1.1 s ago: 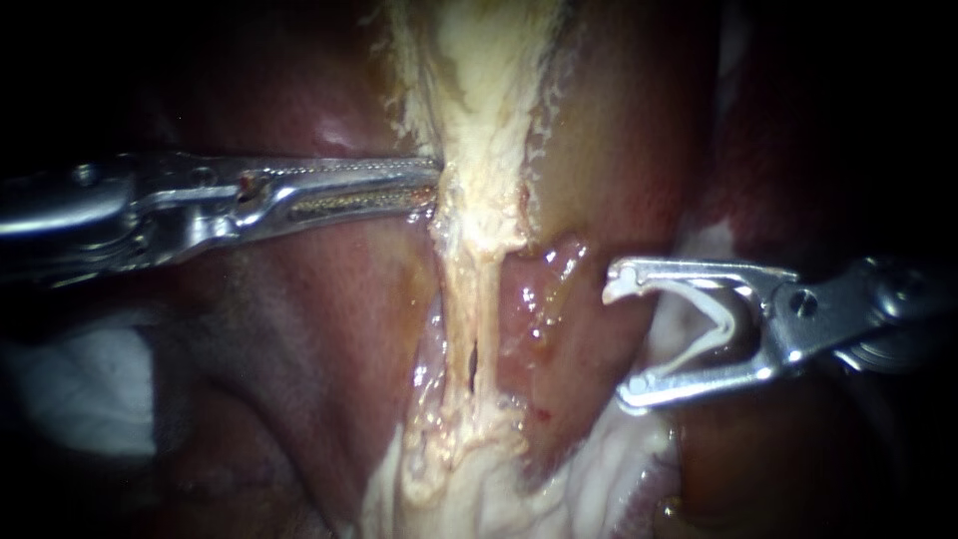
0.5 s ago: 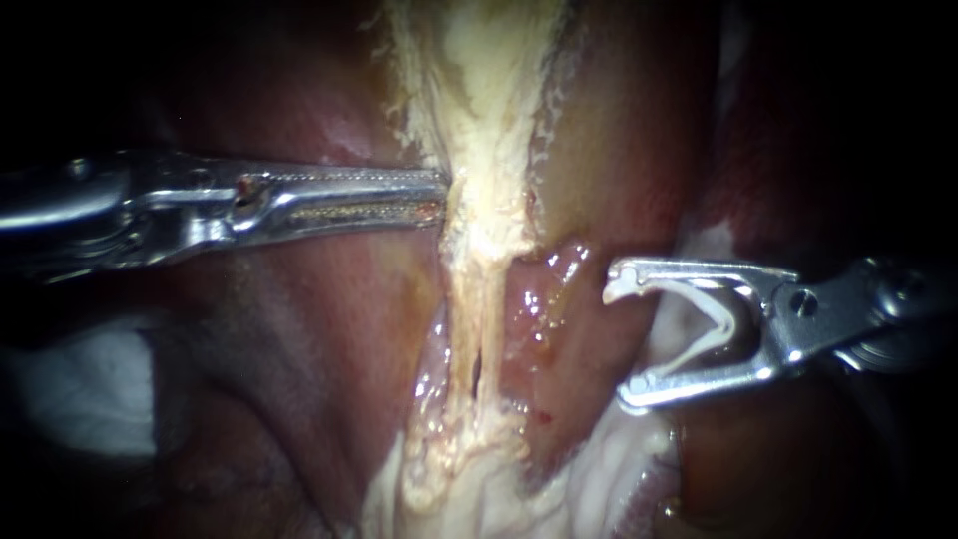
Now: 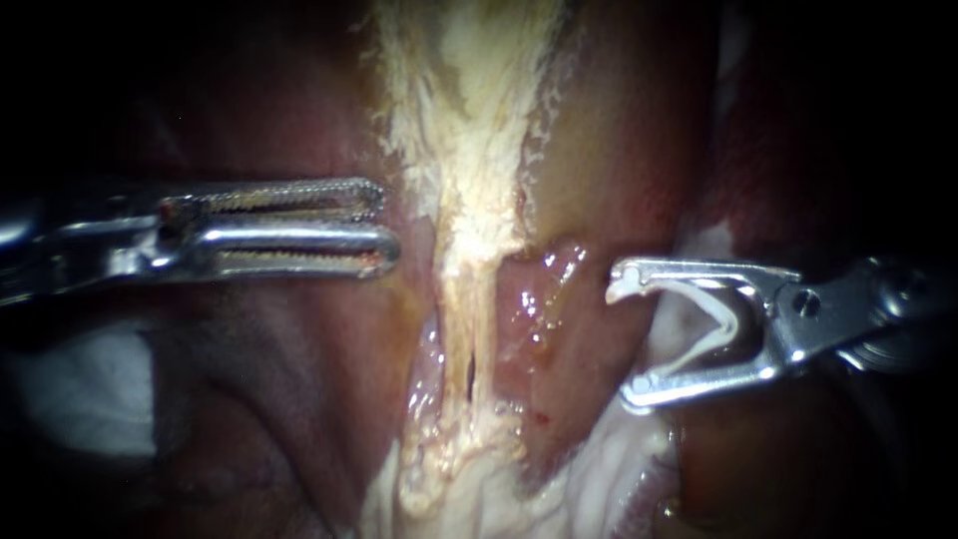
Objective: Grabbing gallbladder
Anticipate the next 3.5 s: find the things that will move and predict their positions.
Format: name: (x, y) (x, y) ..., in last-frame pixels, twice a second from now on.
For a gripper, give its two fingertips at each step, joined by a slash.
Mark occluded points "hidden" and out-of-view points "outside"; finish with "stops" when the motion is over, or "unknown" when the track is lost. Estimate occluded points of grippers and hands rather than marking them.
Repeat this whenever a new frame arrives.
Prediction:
left gripper: (380, 193)/(398, 250) (383, 206)/(415, 296) (431, 207)/(480, 312) (444, 192)/(498, 292) (427, 169)/(484, 263) (410, 145)/(469, 234) (433, 163)/(449, 190) (438, 183)/(446, 196)

